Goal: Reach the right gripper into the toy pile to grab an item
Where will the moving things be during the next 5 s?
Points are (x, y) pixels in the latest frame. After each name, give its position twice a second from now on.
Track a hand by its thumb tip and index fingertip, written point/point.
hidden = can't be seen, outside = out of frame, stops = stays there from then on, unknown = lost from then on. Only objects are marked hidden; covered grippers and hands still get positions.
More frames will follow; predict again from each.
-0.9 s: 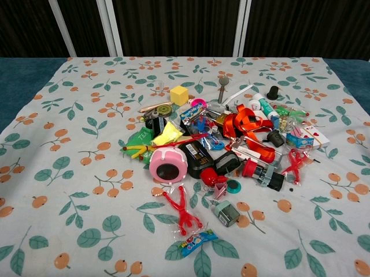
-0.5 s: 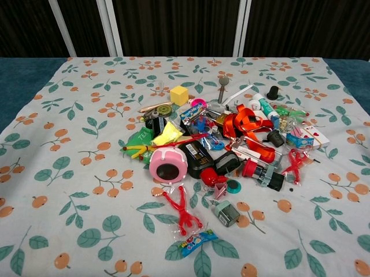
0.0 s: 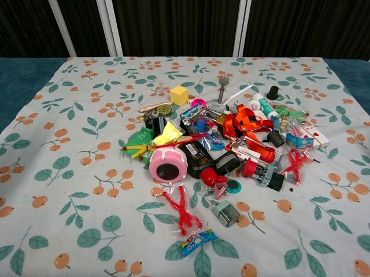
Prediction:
thin red ring: (180, 141) (180, 141) (180, 141) (180, 141) (180, 141) (180, 141) (180, 141) (179, 140) (178, 138) (197, 115) (225, 68)
five-fingered robot hand: outside outside outside (279, 108)/(261, 71) (235, 132)/(215, 97) (206, 147)/(187, 119) (200, 149)/(188, 133) (198, 149)/(191, 137) (197, 147)/(191, 137) (208, 107)/(201, 100) (216, 78)/(209, 72)

